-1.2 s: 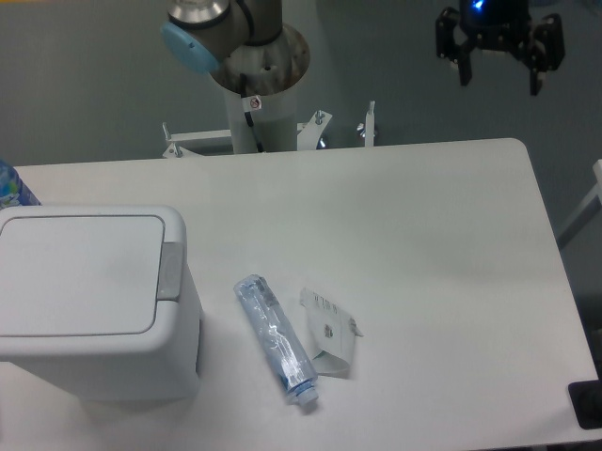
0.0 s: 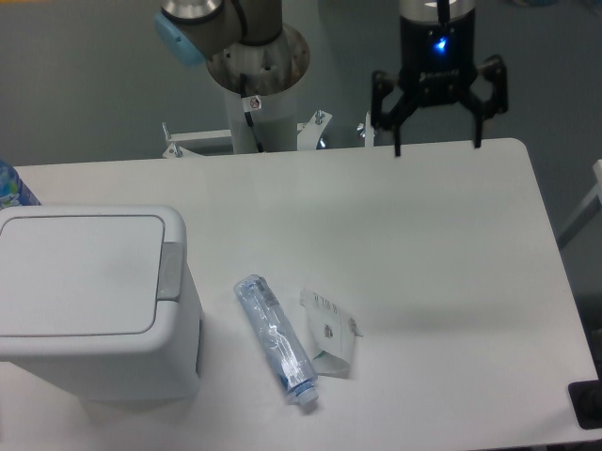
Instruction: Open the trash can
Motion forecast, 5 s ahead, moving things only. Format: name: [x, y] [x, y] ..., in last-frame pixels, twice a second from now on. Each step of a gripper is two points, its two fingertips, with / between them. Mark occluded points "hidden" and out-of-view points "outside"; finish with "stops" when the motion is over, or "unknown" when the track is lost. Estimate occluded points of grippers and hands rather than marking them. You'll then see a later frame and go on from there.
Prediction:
white trash can lid: [79, 274] [79, 274] [79, 274] [79, 274] [79, 274] [79, 274] [79, 274] [79, 274] [79, 274] [50, 260] [7, 239]
gripper: [468, 148]/[396, 156] [403, 199]/[337, 208] [327, 224]/[256, 227] [301, 256]/[231, 259] [265, 264]/[195, 265] [250, 272]/[181, 272] [245, 275]/[176, 275] [244, 276]/[175, 275] [245, 278]/[176, 278] stops

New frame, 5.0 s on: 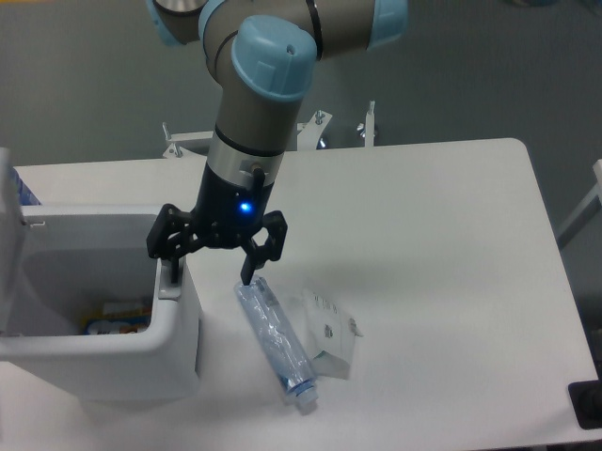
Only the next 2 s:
white trash can lid: [7, 239] [8, 258] stops
gripper: [243, 280]/[174, 280] [244, 280]/[174, 279] [304, 270]/[228, 272] [448, 223]/[373, 248] [515, 194]/[441, 213]

